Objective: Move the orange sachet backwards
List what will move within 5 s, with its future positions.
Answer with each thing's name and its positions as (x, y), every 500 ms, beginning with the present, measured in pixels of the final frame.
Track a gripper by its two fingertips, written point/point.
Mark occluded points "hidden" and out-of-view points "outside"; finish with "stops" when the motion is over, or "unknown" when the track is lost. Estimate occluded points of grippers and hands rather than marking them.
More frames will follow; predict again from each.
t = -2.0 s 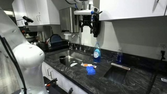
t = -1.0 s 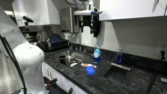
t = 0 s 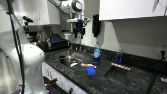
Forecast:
gripper: (82, 39)/(76, 38) (79, 38)/(74, 37) (80, 38)/(75, 38) (82, 43)/(80, 43) (78, 49)/(79, 47) (77, 55)/(78, 52) (77, 57)/(78, 54) (77, 58)/(79, 55) (79, 59)/(82, 56) (83, 61)/(86, 58) (87, 63)/(88, 59)

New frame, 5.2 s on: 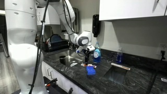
orange sachet: (87, 65) (87, 65) (87, 66) (86, 65) (86, 63) (86, 59) (87, 58) (89, 58) (91, 57) stops
gripper: (87, 64)/(88, 60) (86, 68)/(87, 63) (86, 68)/(87, 65) (86, 66)/(86, 66) (85, 64)/(85, 64) (86, 60)/(86, 60) (87, 59)/(87, 58) (89, 58)/(89, 58) (91, 57)/(91, 57) (92, 58)/(93, 56) (91, 57)/(93, 55)

